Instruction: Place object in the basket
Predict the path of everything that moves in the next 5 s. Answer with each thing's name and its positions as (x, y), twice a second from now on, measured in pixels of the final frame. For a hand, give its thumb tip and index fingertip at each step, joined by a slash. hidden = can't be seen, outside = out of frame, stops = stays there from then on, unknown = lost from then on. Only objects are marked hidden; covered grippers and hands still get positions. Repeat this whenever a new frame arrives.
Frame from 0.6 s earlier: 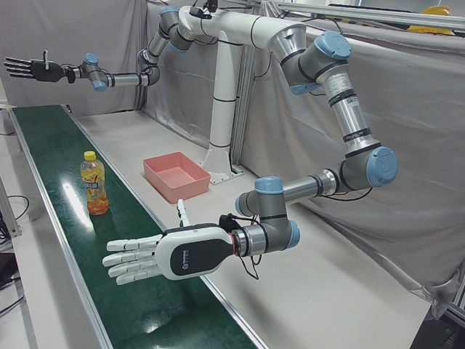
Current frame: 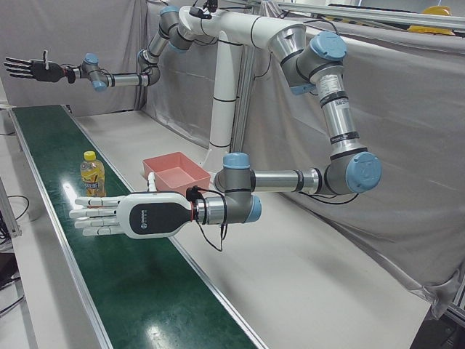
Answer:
yellow-capped drink bottle: (94, 184) (94, 184) (94, 184) (94, 184) (95, 184) (97, 183) (98, 183) (105, 171) (114, 152) (127, 139) (148, 137)
right robot hand: (151, 173)/(76, 201) (141, 171)/(69, 196) (131, 169)/(62, 191) (125, 171)/(58, 192) (121, 172)/(62, 190) (118, 170)/(69, 185) (116, 169)/(76, 181) (119, 159)/(85, 168) (126, 144)/(94, 151) (137, 133)/(108, 139) (157, 132)/(132, 137)

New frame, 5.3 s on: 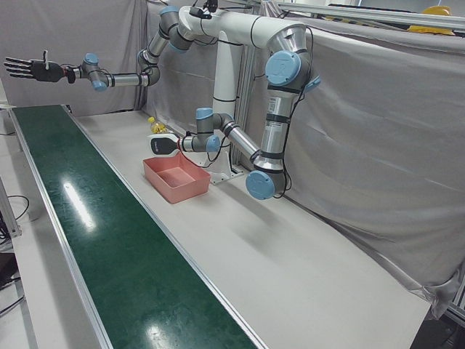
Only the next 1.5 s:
yellow-capped drink bottle: (162, 136) (163, 155) (171, 172) (177, 180)
right robot hand: (171, 131)/(149, 136) (175, 131)/(146, 141) (169, 126)/(138, 144) (163, 122)/(134, 145)

